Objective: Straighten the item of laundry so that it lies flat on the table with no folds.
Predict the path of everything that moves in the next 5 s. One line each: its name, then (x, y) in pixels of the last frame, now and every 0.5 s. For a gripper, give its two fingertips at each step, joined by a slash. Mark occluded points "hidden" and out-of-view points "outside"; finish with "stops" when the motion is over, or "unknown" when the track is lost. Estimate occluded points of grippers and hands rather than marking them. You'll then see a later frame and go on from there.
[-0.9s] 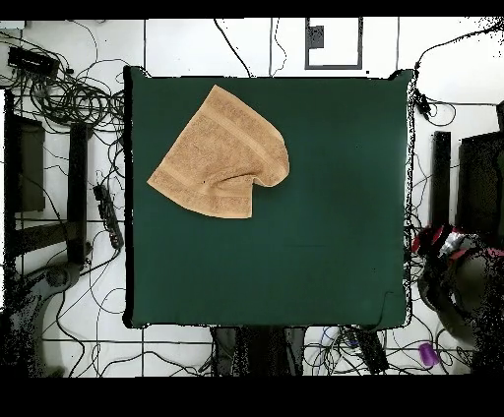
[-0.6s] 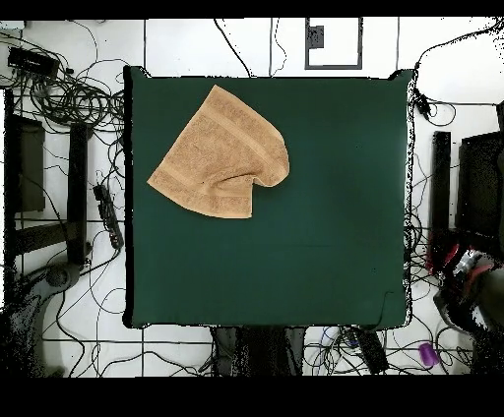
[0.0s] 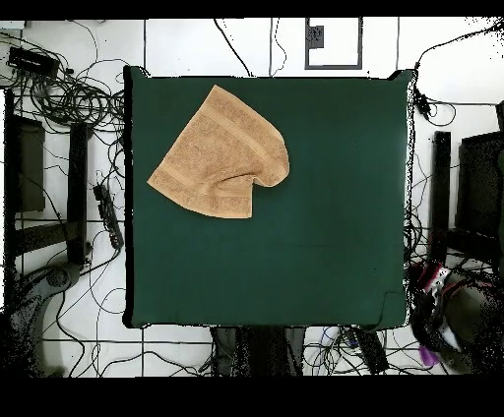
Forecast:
gripper: (436, 274)/(436, 274) (362, 252)/(362, 252) (321, 240)/(321, 240) (300, 246)/(300, 246) (295, 252)/(295, 252) (282, 254)/(282, 254) (284, 242)/(284, 242) (288, 219)/(288, 219) (291, 210)/(291, 210) (310, 214)/(310, 214) (327, 215)/(327, 215)

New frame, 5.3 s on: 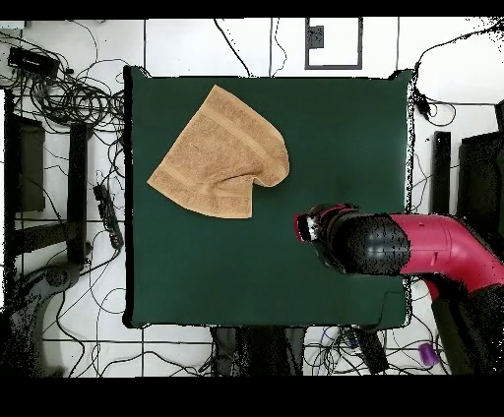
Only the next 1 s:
gripper: (319, 213)/(319, 213) (307, 215)/(307, 215) (306, 215)/(306, 215)

